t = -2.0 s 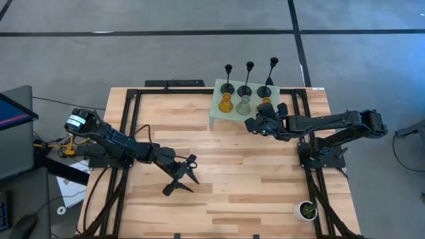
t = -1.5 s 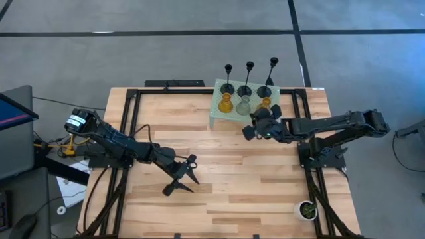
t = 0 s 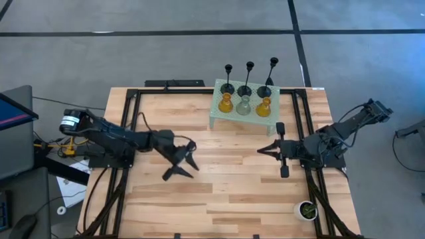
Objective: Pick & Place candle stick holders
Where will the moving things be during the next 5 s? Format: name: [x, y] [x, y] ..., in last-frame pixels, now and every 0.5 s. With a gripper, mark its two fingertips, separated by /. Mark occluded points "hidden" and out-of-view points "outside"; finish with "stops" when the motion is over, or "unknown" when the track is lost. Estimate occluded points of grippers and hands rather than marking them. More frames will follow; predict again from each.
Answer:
robot's left gripper: [199, 171]/[194, 178] [180, 154]/[176, 162] [172, 152]/[168, 160] [171, 146]/[167, 154] [167, 150]/[161, 157] [166, 147]/[162, 155] [165, 156]/[160, 164] [164, 150]/[160, 158] [169, 145]/[167, 153] [171, 143]/[170, 151] [172, 142]/[171, 150]
robot's right gripper: [258, 151]/[258, 151] [260, 149]/[260, 149] [260, 149]/[260, 149] [260, 149]/[260, 149] [261, 149]/[261, 149] [261, 150]/[261, 150] [261, 150]/[261, 150] [261, 150]/[261, 150] [261, 150]/[261, 150] [261, 150]/[261, 150] [268, 144]/[268, 144]

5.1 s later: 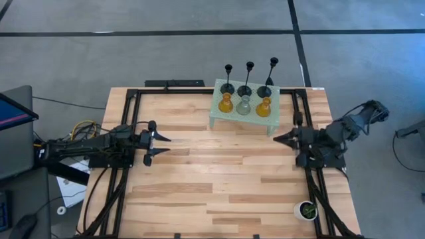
robot's right gripper: [272, 140]/[272, 140] [293, 133]/[293, 133] [297, 133]/[297, 133] [292, 132]/[292, 132] [283, 143]/[283, 143] [279, 149]/[279, 149] [279, 155]/[279, 155] [274, 165]/[274, 165] [279, 174]/[279, 174] [275, 167]/[275, 167] [275, 167]/[275, 167]

